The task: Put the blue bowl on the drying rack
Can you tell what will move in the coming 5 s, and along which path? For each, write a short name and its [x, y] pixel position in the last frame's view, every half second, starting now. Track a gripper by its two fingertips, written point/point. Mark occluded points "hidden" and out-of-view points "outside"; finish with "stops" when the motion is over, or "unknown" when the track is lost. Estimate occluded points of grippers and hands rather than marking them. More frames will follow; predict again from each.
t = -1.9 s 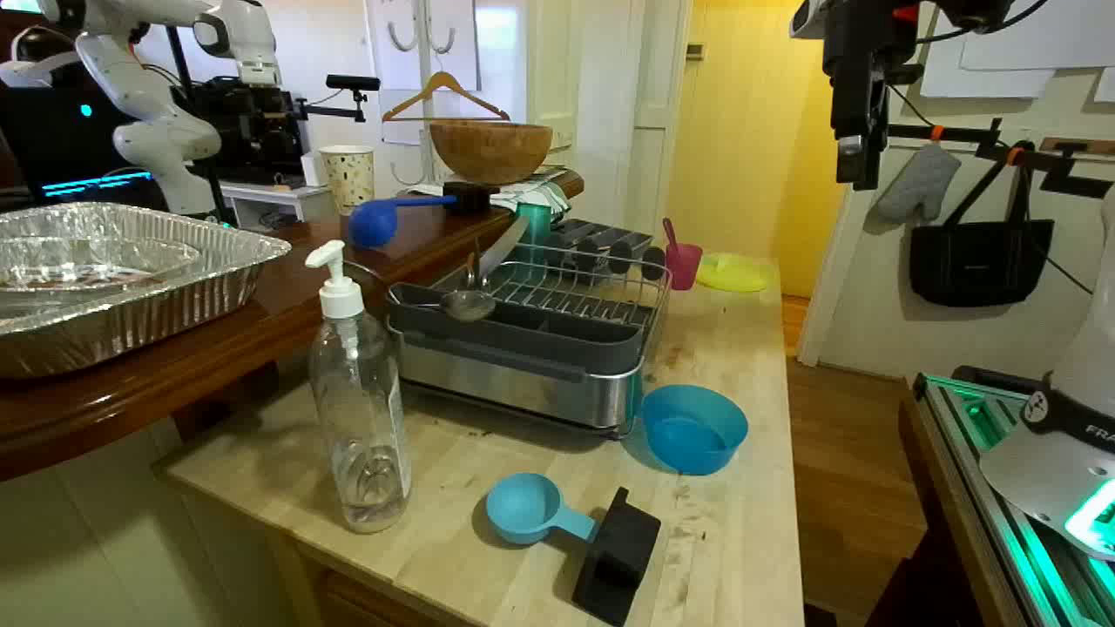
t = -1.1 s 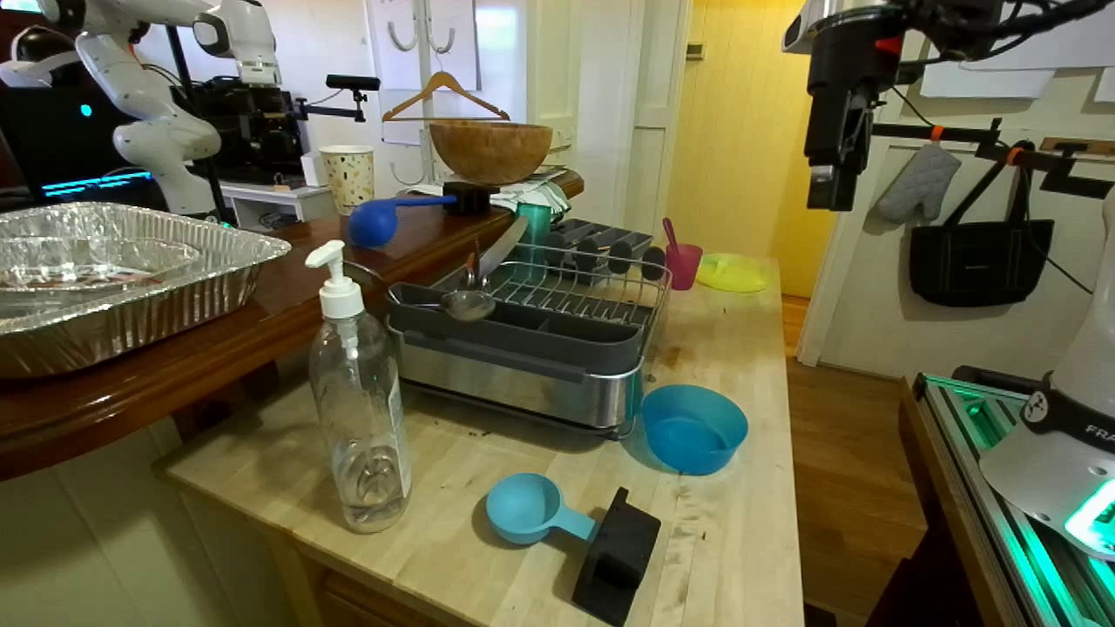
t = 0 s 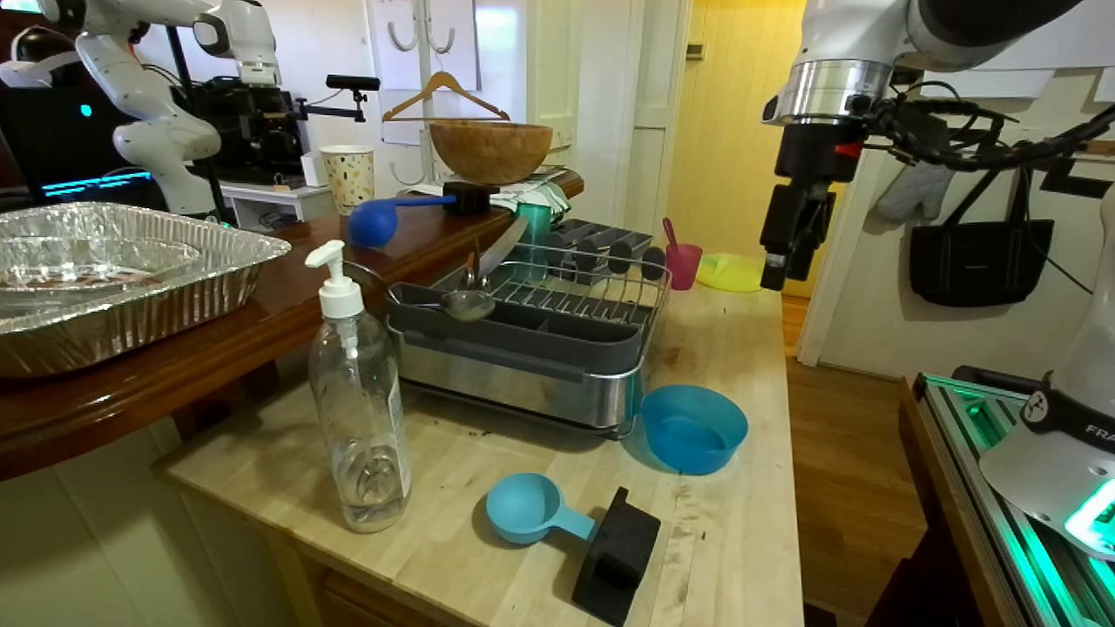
blue plastic bowl: [693, 428] [693, 428] [693, 428] [693, 428] [693, 428] [699, 437] [739, 441] [780, 402] [819, 345] [827, 285] [806, 237]
gripper: [795, 280]/[773, 289] [751, 311]/[731, 323] [712, 349]/[697, 367] [709, 380]/[700, 404] [705, 406]/[698, 424] [705, 429]/[705, 433] [728, 428]/[729, 430] [764, 388]/[765, 389] [803, 335]/[804, 336] [811, 266]/[812, 267] [797, 207]/[798, 208]

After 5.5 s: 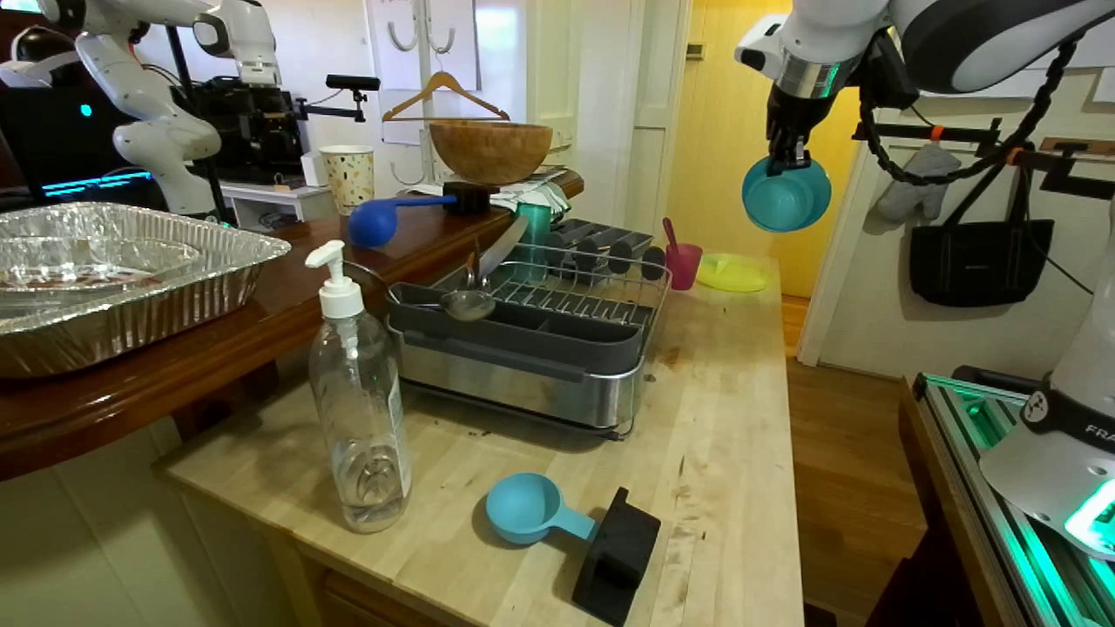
blue plastic bowl: [786, 193] [785, 191] [778, 178] [769, 171] [758, 174] [755, 174] [748, 180] [712, 188] [680, 191] stops
gripper: [772, 169]/[772, 171] [770, 168]/[771, 169] [761, 149]/[762, 151] [748, 139]/[749, 142] [732, 142]/[734, 144] [729, 141]/[730, 143] [730, 147]/[731, 149] [694, 153]/[695, 155] [662, 154]/[663, 156] [658, 165]/[658, 167] [657, 162]/[658, 164]

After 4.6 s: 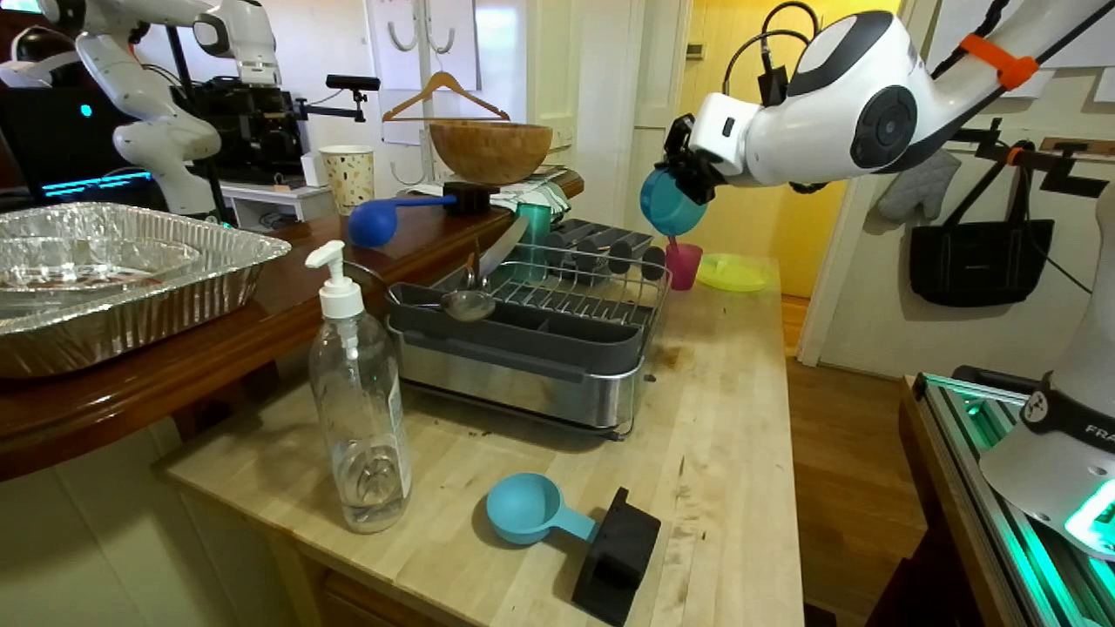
blue plastic bowl: [674, 200] [673, 196] [672, 192] [671, 197] [666, 204] [659, 212] [656, 216] [655, 219] stops
gripper: [658, 165]/[658, 167] [657, 160]/[657, 162] [660, 155]/[660, 157] [662, 161]/[663, 163] [658, 170]/[659, 172] [652, 181]/[652, 183] [647, 183]/[648, 185] [652, 185]/[652, 187] [652, 187]/[653, 188] stops

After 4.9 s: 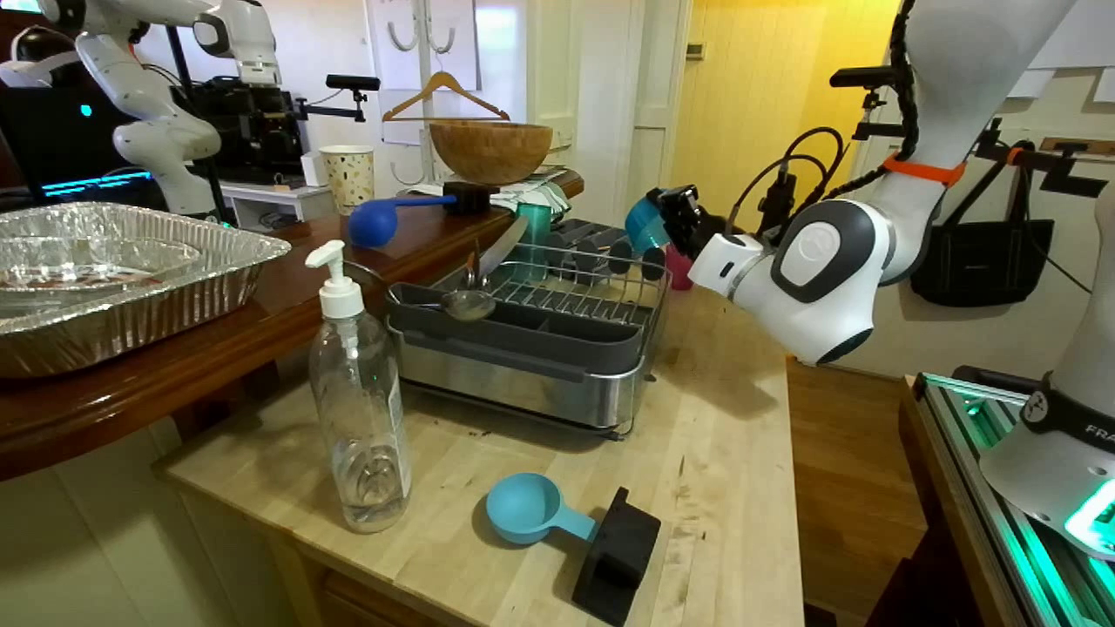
blue plastic bowl: [652, 225] [653, 230] [655, 234] [657, 238] [659, 242] [660, 257] [663, 272] stops
gripper: [649, 194]/[649, 196] [649, 197]/[650, 199] [652, 206]/[652, 208] [654, 208]/[654, 210] [654, 212]/[654, 213] [654, 222]/[657, 233] [653, 215]/[663, 245] [651, 214]/[665, 250] [650, 213]/[665, 251] [646, 219]/[665, 261] [651, 215]/[674, 258]

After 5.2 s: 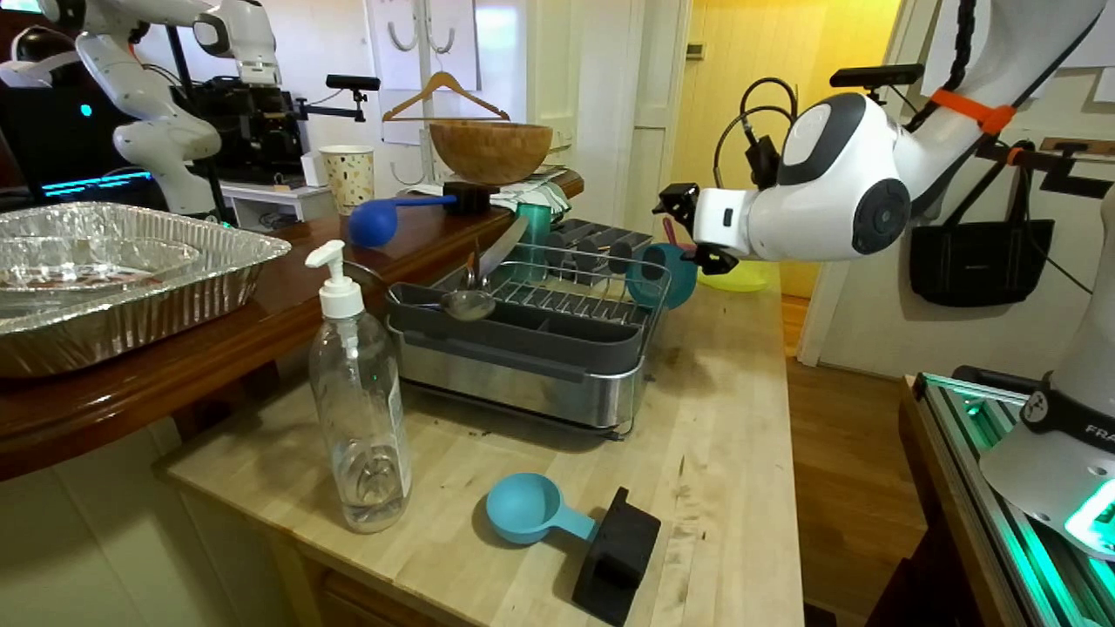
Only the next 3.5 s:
gripper: [655, 211]/[680, 254] [661, 202]/[688, 247] [676, 196]/[701, 243] [689, 187]/[707, 236] [695, 174]/[701, 224] [689, 172]/[687, 217] stops

